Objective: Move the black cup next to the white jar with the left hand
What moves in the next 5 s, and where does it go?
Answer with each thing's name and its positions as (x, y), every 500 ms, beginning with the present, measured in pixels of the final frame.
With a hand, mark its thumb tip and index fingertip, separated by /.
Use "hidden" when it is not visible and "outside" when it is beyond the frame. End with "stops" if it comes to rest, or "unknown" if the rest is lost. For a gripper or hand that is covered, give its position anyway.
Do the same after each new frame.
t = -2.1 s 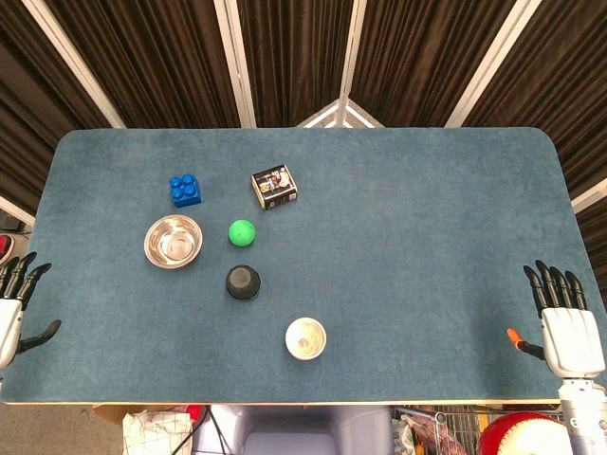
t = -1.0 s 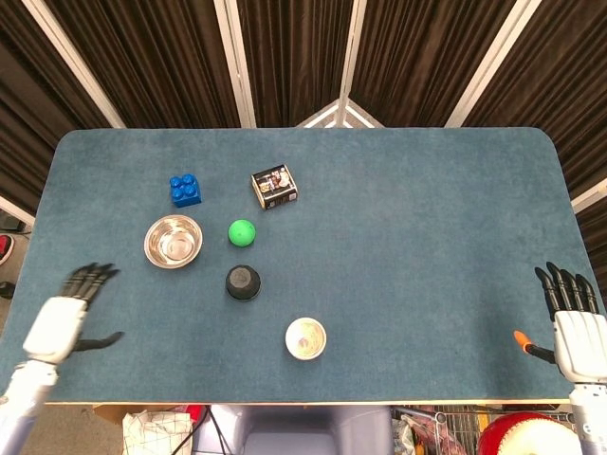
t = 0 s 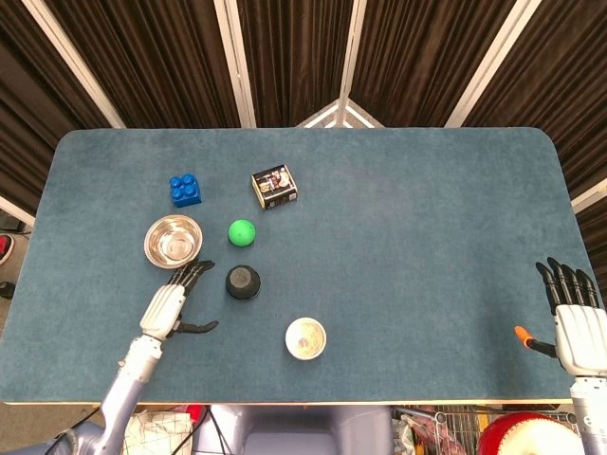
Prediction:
black cup: (243, 282) (243, 282) (243, 282) (243, 282) (243, 282) (243, 282) (243, 282) (243, 281) (244, 280) (253, 278) (258, 276)
round black cup base: (243, 283) (243, 283) (243, 283) (243, 283) (243, 283) (243, 283) (243, 283) (243, 283) (244, 282) (254, 280) (258, 277)
left robot hand: (217, 323)/(213, 264) (227, 313)/(222, 256) (234, 308)/(229, 253) (242, 309)/(239, 255) (246, 308)/(243, 254) (245, 308)/(242, 254) (247, 304)/(244, 251) (248, 302)/(246, 255) (249, 301)/(249, 260) (257, 300)/(259, 258) (255, 299)/(270, 257)

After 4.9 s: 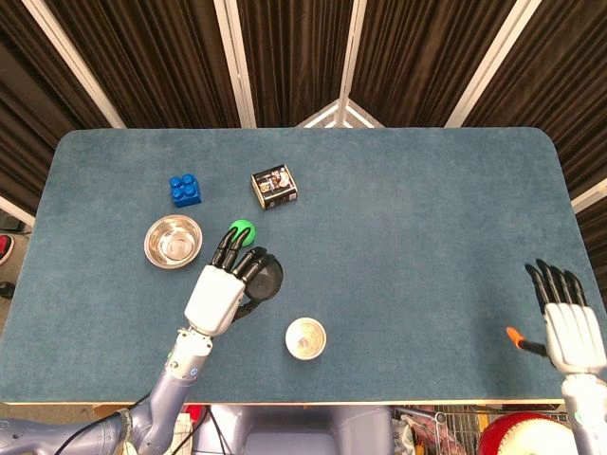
black cup: (262, 278) (254, 285) (272, 318) (256, 289) (229, 266) (258, 304) (245, 291) (229, 272) (231, 275) (229, 272) (237, 279)
round black cup base: (262, 279) (256, 287) (278, 321) (260, 292) (230, 267) (263, 307) (249, 295) (230, 273) (232, 277) (230, 274) (237, 281)
left robot hand: (259, 300)/(273, 257) (249, 309)/(262, 267) (272, 347)/(275, 295) (256, 320)/(267, 269) (229, 292)/(237, 246) (261, 332)/(264, 281) (247, 319)/(252, 269) (231, 295)/(238, 252) (234, 298)/(240, 255) (233, 294)/(237, 253) (238, 301)/(244, 260)

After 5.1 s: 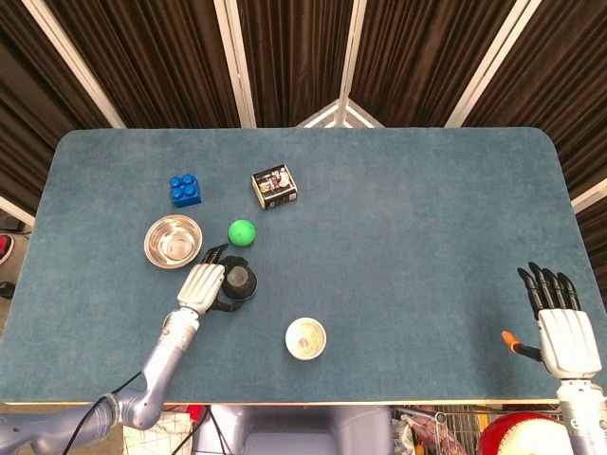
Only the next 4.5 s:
black cup: (239, 282) (241, 285) (242, 289) (241, 292) (241, 292) (243, 289) (252, 291) (276, 293) (297, 294) (307, 300)
left robot hand: (240, 303)/(247, 263) (241, 306)/(249, 266) (241, 310)/(251, 267) (240, 313)/(251, 264) (239, 313)/(250, 262) (247, 306)/(253, 266) (256, 308)/(264, 270) (278, 312)/(288, 273) (292, 312)/(305, 272) (272, 315)/(286, 269)

